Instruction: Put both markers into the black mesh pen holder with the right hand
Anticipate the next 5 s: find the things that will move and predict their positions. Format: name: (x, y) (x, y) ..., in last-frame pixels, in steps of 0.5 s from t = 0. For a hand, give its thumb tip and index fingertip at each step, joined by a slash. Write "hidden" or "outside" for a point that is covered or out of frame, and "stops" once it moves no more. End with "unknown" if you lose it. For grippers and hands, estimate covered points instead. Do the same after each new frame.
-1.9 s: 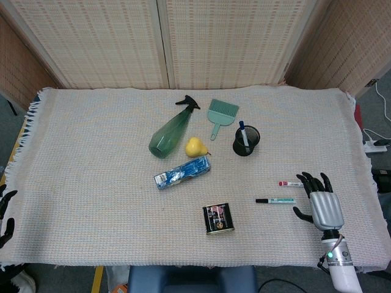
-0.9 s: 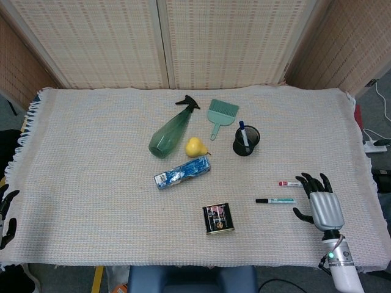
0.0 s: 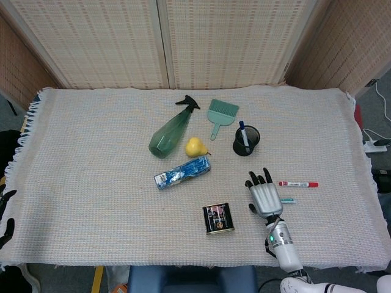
black-capped marker with green label: (276, 201) (276, 201) (276, 201) (276, 201) (277, 199) (275, 199) (273, 193) (268, 172) (257, 146) (245, 134) (242, 134)
right robot hand: (250, 204)/(246, 185) (254, 201)/(253, 188) (257, 199)/(256, 190) (257, 199)/(257, 192) (258, 198)/(258, 192) (257, 197)/(257, 191) (254, 191)/(255, 186) (249, 171)/(252, 165) (243, 143)/(246, 138) (233, 129)/(237, 125) (233, 128)/(234, 123)

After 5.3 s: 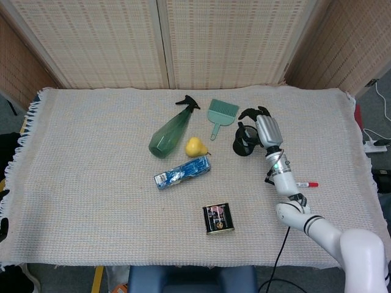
right robot hand: (239, 123)/(239, 119) (242, 129)/(240, 106) (286, 161)/(285, 148) (312, 186)/(310, 177) (303, 192)/(298, 180) (295, 188)/(291, 177) (291, 187)/(287, 175) (288, 186)/(284, 177) (290, 188)/(286, 176) (288, 188)/(285, 178) (287, 187)/(285, 181)

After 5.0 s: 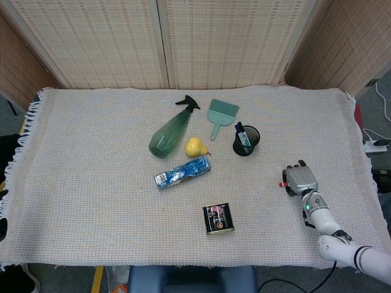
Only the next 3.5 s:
red-capped white marker: (299, 184) (298, 183) (292, 168) (273, 133) (252, 124) (249, 135) (247, 143) (247, 144)
right robot hand: (287, 187)/(285, 181) (286, 186)/(284, 181) (279, 169)/(278, 163) (264, 132)/(263, 125) (247, 124)/(246, 116) (247, 132)/(245, 125) (247, 136)/(247, 110) (257, 148)/(254, 129)

